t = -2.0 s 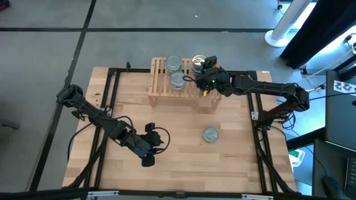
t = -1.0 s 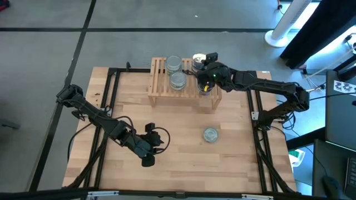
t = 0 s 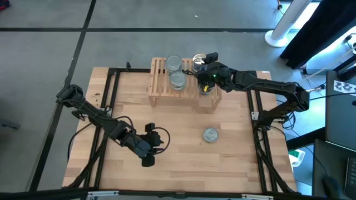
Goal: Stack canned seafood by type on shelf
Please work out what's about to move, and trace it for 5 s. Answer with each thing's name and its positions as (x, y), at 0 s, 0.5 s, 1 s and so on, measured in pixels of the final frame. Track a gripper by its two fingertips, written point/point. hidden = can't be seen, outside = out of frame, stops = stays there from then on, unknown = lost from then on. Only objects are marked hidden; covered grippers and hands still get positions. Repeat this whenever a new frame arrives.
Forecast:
robot's left gripper: (164, 144)/(164, 149) (164, 144)/(164, 149) (164, 144)/(164, 149) (164, 144)/(163, 149) (164, 144)/(163, 149) (164, 144)/(164, 149) (164, 144)/(164, 149) (164, 144)/(164, 149) (164, 144)/(164, 149) (165, 143)/(165, 149) (173, 140)/(173, 146)
robot's right gripper: (202, 69)/(203, 59) (202, 69)/(203, 59) (203, 69)/(204, 58) (204, 71)/(204, 60) (204, 70)/(205, 58) (203, 70)/(204, 59) (205, 71)/(207, 59) (210, 91)/(212, 78) (218, 139)/(215, 126) (219, 162)/(215, 149) (216, 155)/(215, 143)

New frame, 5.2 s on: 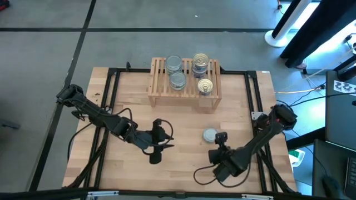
flat silver can: (210, 135) (210, 135) (210, 135) (209, 135) (208, 135) (205, 136) (199, 142) (197, 146) stops
robot's left gripper: (174, 140)/(174, 146) (173, 140)/(173, 146) (173, 140)/(173, 146) (173, 140)/(173, 146) (173, 140)/(173, 146) (173, 140)/(173, 146) (169, 146)/(168, 152) (167, 157)/(166, 163) (180, 156)/(179, 161) (185, 151)/(183, 157) (185, 151)/(184, 157)
robot's right gripper: (217, 151)/(215, 140) (220, 143)/(217, 134) (219, 142)/(217, 136) (218, 141)/(216, 137) (214, 141)/(213, 140) (209, 144)/(209, 144) (202, 151)/(202, 151) (199, 154)/(199, 154) (199, 156)/(199, 156) (199, 157)/(199, 156) (202, 160)/(201, 154)

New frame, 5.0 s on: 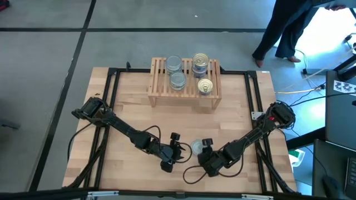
robot's right gripper: (202, 160)/(201, 154) (204, 157)/(203, 151) (204, 156)/(203, 150) (206, 156)/(204, 150) (204, 152)/(203, 148) (204, 150)/(203, 149) (204, 150)/(204, 150) (203, 151)/(203, 151) (199, 155)/(199, 155) (198, 158)/(198, 158) (197, 159)/(197, 159)

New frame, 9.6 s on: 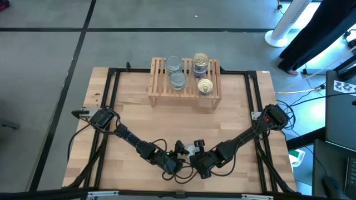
flat silver can: (191, 151) (191, 150) (191, 150) (190, 152) (189, 152) (189, 152) (189, 152) (190, 150) (190, 136) (187, 114) (183, 86)
robot's left gripper: (189, 153)/(185, 160) (189, 153)/(185, 160) (189, 153)/(185, 160) (189, 152)/(185, 159) (189, 151)/(185, 158) (188, 153)/(186, 157) (188, 153)/(186, 157) (189, 152)/(188, 156) (189, 143)/(189, 147) (185, 116)/(185, 120) (181, 85)/(182, 90)
robot's right gripper: (193, 159)/(193, 159) (192, 159)/(192, 159) (192, 158)/(192, 158) (189, 159)/(189, 159) (188, 159)/(188, 159) (188, 159)/(188, 158) (190, 161)/(189, 156) (196, 152)/(195, 147) (208, 146)/(208, 141) (215, 143)/(215, 138) (212, 153)/(211, 148)

